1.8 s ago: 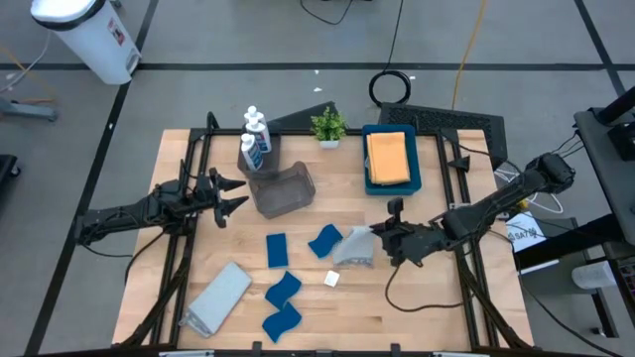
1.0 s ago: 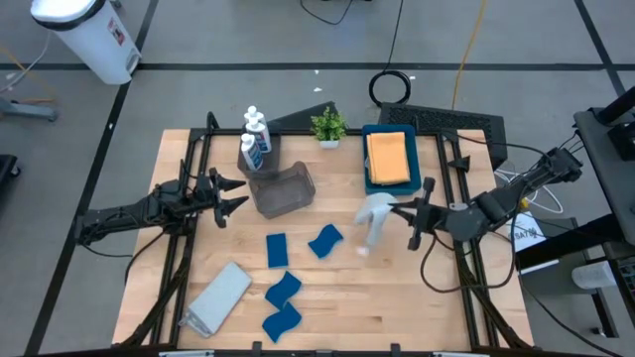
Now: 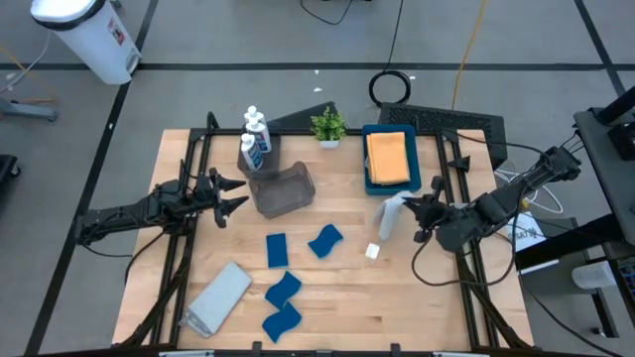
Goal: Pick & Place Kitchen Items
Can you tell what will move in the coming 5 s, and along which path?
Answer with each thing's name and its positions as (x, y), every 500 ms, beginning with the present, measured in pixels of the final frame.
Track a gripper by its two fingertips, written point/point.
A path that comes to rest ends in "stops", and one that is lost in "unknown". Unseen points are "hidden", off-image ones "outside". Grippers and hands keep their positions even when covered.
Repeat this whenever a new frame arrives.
grey cloth with white tag: (391, 214) (390, 198) (386, 179) (384, 168) (383, 164) stops
robot's right gripper: (402, 198)/(402, 198) (403, 179)/(403, 179) (403, 156)/(403, 156) (394, 139)/(394, 139) (392, 139)/(392, 139) (387, 138)/(388, 137) (391, 129)/(398, 121) (355, 182)/(357, 169) (371, 179)/(373, 167) (382, 171)/(385, 159) (393, 178)/(395, 168)

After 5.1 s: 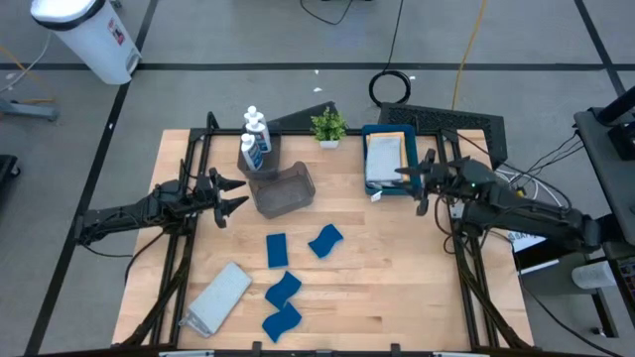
robot's left gripper: (246, 183)/(249, 197) (246, 183)/(249, 197) (246, 183)/(249, 197) (246, 183)/(249, 197) (246, 183)/(249, 197) (246, 183)/(249, 197) (246, 182)/(247, 194) (249, 204)/(244, 213) (248, 256)/(242, 268) (238, 271)/(232, 285) (236, 267)/(230, 281)
robot's right gripper: (394, 179)/(395, 169) (397, 181)/(398, 174) (402, 178)/(402, 174) (399, 188)/(399, 187) (404, 194)/(404, 194) (404, 211)/(404, 211) (397, 192)/(397, 192) stops

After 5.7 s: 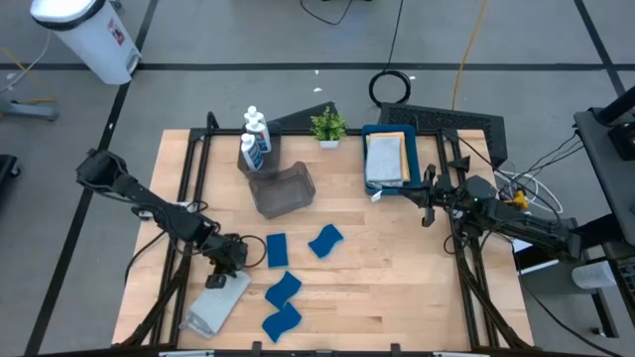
folded grey cloth: (217, 300) (235, 276) (261, 248) (278, 240) (304, 232) (320, 241) (327, 244) (332, 244) (335, 235) stops
robot's left gripper: (231, 274)/(231, 275) (242, 257)/(242, 257) (255, 232)/(255, 233) (270, 224)/(270, 224) (297, 222)/(298, 222) (313, 226)/(313, 227) (321, 225)/(321, 226) (332, 232)/(332, 232) (333, 221)/(333, 222) stops
robot's right gripper: (396, 192)/(396, 192) (396, 192)/(396, 192) (396, 192)/(396, 192) (396, 191)/(396, 191) (398, 187)/(398, 187) (405, 209)/(405, 209) (407, 208)/(407, 208) (403, 195)/(403, 195) (402, 186)/(402, 186) (405, 190)/(405, 190) (391, 202)/(391, 202)

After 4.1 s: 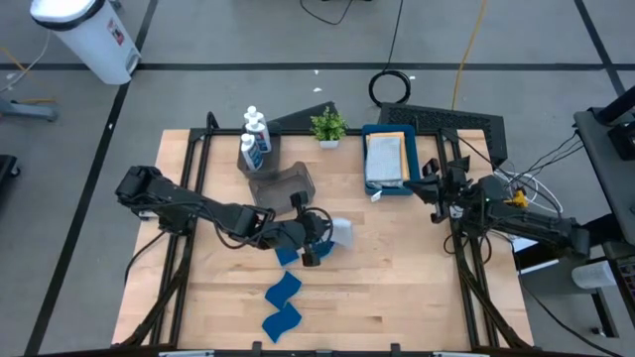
robot's right gripper: (403, 186)/(403, 186) (405, 193)/(405, 193) (387, 201)/(387, 201) (372, 210)/(372, 208) (366, 222)/(364, 212) (351, 226)/(348, 209) (333, 228)/(332, 211) (336, 231)/(336, 216) (337, 228)/(337, 218) (337, 224)/(337, 223) (339, 223)/(339, 223)

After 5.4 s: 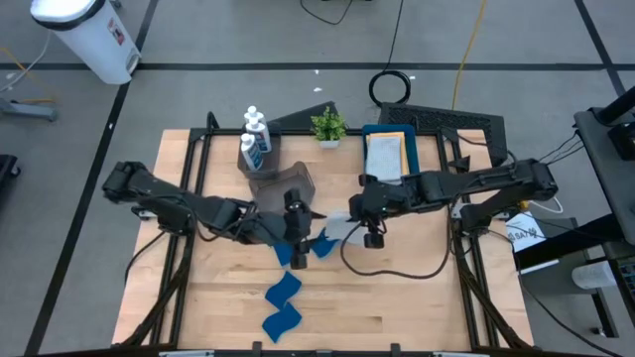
folded grey cloth: (345, 228) (357, 222) (362, 219) (362, 219) (377, 206) (380, 191) (383, 176) (384, 172) (385, 167) stops
robot's left gripper: (327, 215)/(330, 234) (315, 223)/(315, 243) (284, 218)/(284, 238) (256, 206)/(255, 223) (243, 210)/(240, 227) (241, 210)/(238, 226) (240, 195)/(241, 210) stops
robot's right gripper: (347, 216)/(347, 216) (359, 210)/(359, 209) (363, 208)/(363, 208) (364, 208)/(364, 208) (379, 196)/(379, 196) (389, 178)/(389, 177) (388, 160)/(388, 160) (386, 149)/(386, 149) (388, 143)/(388, 143) (386, 139)/(386, 139) (384, 141)/(388, 134)

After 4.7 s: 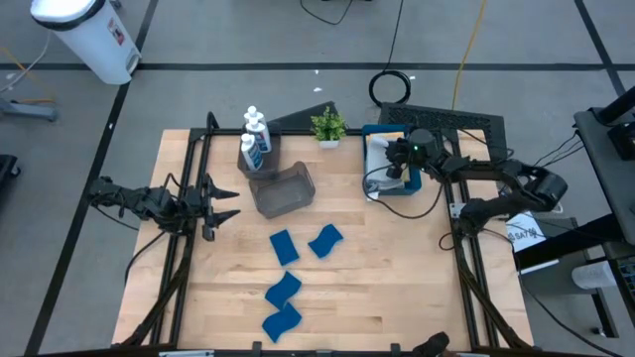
wavy blue sponge: (325, 241) (325, 241) (325, 241) (325, 241) (326, 241) (329, 244) (334, 246) (338, 229) (338, 204) (334, 205) (332, 206)
robot's left gripper: (240, 195)/(241, 210) (240, 195)/(241, 210) (240, 195)/(241, 210) (239, 195)/(241, 210) (239, 195)/(241, 210) (239, 195)/(240, 210) (239, 194)/(240, 210) (239, 194)/(240, 209) (237, 190)/(237, 204) (257, 197)/(259, 212) (288, 199)/(292, 214)
robot's right gripper: (384, 142)/(385, 140) (386, 137)/(393, 126) (360, 153)/(370, 134) (332, 224)/(329, 202) (327, 245)/(320, 227) (342, 253)/(336, 238) (342, 249)/(340, 244) (340, 227)/(340, 226) (341, 201)/(341, 200) (336, 205)/(336, 204) (336, 205)/(336, 204)

